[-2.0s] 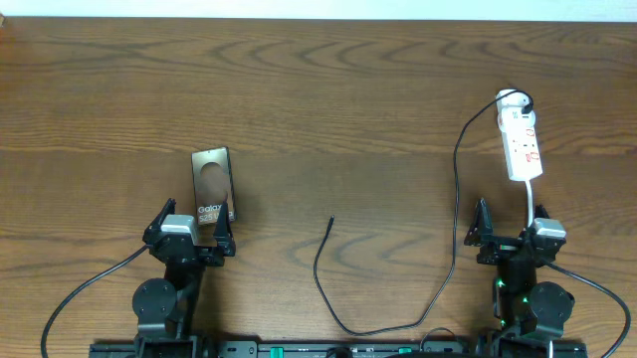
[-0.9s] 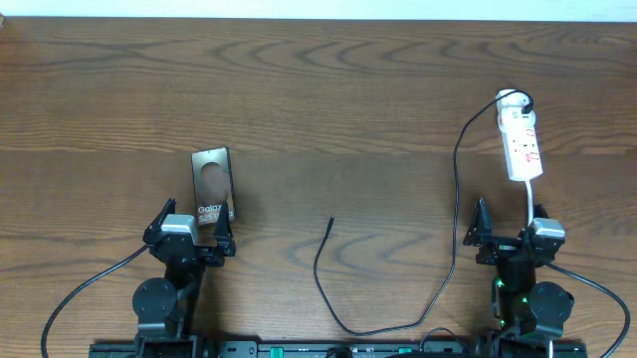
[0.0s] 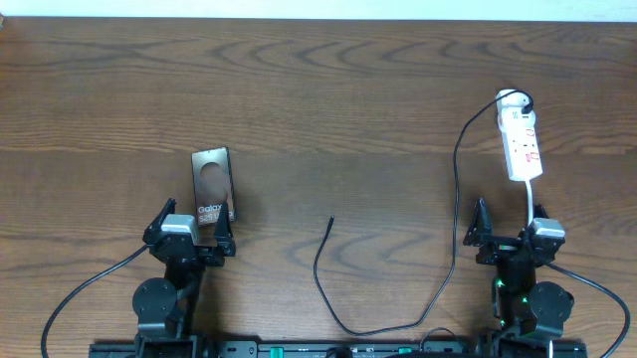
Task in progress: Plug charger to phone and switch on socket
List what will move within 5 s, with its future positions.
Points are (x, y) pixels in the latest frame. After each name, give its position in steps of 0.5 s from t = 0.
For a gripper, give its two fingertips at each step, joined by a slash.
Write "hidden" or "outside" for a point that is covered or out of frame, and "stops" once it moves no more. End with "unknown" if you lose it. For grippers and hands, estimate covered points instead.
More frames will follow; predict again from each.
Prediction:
robot's left gripper: (178, 202)/(225, 205) (178, 202)/(225, 205) (176, 202)/(224, 205) (172, 199)/(222, 203) (169, 154)/(219, 159) (176, 162)/(221, 163) (177, 167)/(225, 167) (183, 174)/(230, 172) (191, 193)/(235, 188) stops

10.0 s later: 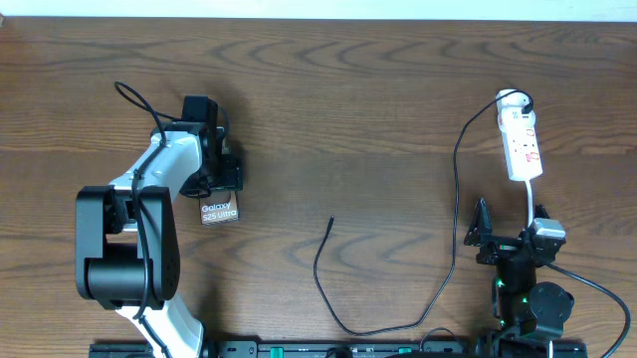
Galaxy smartphone: (217, 185) (217, 185) (217, 185) (216, 186) (216, 187) (215, 188) (214, 189) (214, 190) (244, 185) (296, 164) (300, 165)
robot's left gripper: (202, 188)/(235, 186) (203, 188)/(234, 186) (203, 188)/(234, 186) (203, 188)/(234, 186) (202, 191)/(234, 189) (200, 191)/(231, 189) (199, 194)/(231, 192) (199, 194)/(231, 192) (233, 191)/(261, 184) (290, 170)/(302, 155) (296, 176)/(302, 142)

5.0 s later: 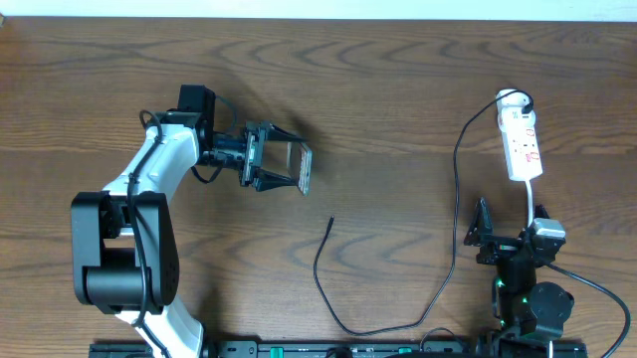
Galaxy smartphone: (300, 165) (300, 159) (301, 157) (300, 158) (300, 159) (293, 156) (286, 152) (283, 150) (282, 147) (281, 145) (286, 151)
robot's left gripper: (296, 176)/(302, 142) (298, 177)/(301, 140) (299, 176)/(302, 139) (299, 176)/(302, 139) (298, 177)/(301, 141) (293, 162)/(299, 129) (284, 162)/(293, 131) (282, 162)/(293, 132) (280, 162)/(291, 133) (274, 154)/(286, 124) (255, 162)/(268, 130)
robot's right gripper: (481, 200)/(535, 206) (481, 200)/(535, 206) (481, 200)/(535, 206) (481, 200)/(535, 206) (481, 200)/(535, 205) (456, 202)/(510, 184) (441, 145)/(472, 119) (385, 134)/(391, 118) (369, 131)/(380, 128) (334, 156)/(350, 163) (304, 162)/(331, 164)

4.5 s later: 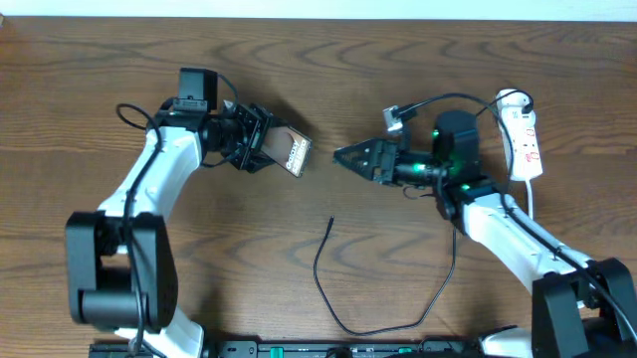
Galaxy smartphone: (281, 145) (286, 151) (292, 157) (299, 162) (312, 166) (317, 169) (321, 172) (321, 172) (321, 172) (322, 172) (332, 157)
robot's left gripper: (274, 154)/(286, 124) (255, 162)/(268, 130) (265, 167)/(276, 135) (285, 172)/(297, 139) (299, 177)/(312, 145) (305, 180)/(318, 148) (307, 182)/(321, 149) (306, 181)/(320, 149) (306, 181)/(320, 149) (306, 186)/(324, 145) (279, 169)/(297, 130)
robot's right gripper: (334, 156)/(350, 163) (304, 162)/(331, 164) (296, 163)/(325, 168) (294, 165)/(323, 174) (300, 169)/(325, 176) (306, 170)/(323, 173) (313, 171)/(320, 172) (314, 171)/(317, 172) (314, 171)/(315, 171) (314, 174)/(315, 174) (334, 165)/(334, 165)

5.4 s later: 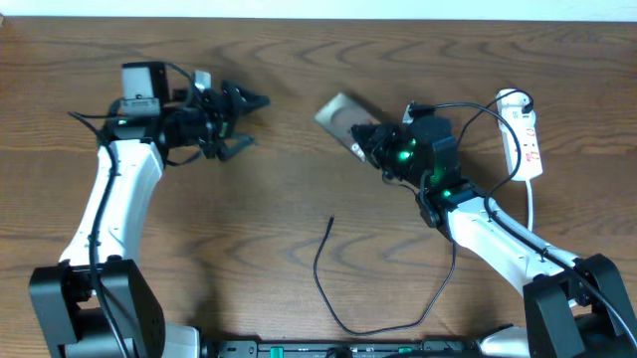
Galaxy smartphone: (352, 126) (333, 119) (315, 111) (300, 106) (298, 110) (298, 111) (299, 110) (300, 108) (300, 106) (299, 105) (286, 101)
robot's left gripper: (252, 131)/(265, 97) (250, 81)/(255, 47) (267, 85)/(272, 50) (278, 87)/(286, 53) (282, 84)/(292, 55) (283, 79)/(289, 59) (294, 82)/(301, 60) (295, 77)/(299, 66) (296, 73)/(297, 71) (296, 73)/(296, 72) (286, 70)/(286, 69)
robot's right gripper: (352, 127)/(352, 127) (328, 109)/(327, 110) (314, 106)/(314, 107) (304, 112)/(304, 113) (300, 114)/(300, 115) (302, 112)/(302, 113) (301, 113)/(301, 113) (301, 112)/(301, 113) (301, 111)/(301, 112) (302, 111)/(300, 117) (308, 95)/(293, 134)

